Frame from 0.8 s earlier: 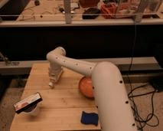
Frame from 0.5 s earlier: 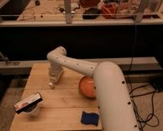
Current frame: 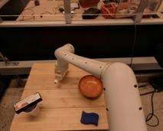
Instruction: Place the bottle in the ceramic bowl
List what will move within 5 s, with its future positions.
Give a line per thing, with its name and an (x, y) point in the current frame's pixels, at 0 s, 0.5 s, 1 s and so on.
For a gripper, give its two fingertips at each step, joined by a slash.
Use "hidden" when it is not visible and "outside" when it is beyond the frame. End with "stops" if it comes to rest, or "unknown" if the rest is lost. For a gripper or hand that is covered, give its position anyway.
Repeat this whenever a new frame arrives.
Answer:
small bottle with white cap: (58, 78) (62, 77) (67, 78) (71, 79) (76, 80) (79, 81) (82, 81) (84, 81) (85, 81) (86, 82) (85, 80)
robot's right gripper: (61, 74)/(60, 74) (66, 74)/(65, 73) (71, 74)/(70, 74) (76, 75)/(75, 75) (80, 76)/(79, 76) (83, 77)/(82, 77) (86, 78)/(85, 77) (88, 79)/(86, 77) (90, 80)/(86, 77) (91, 81)/(85, 75) (93, 82)/(84, 74)

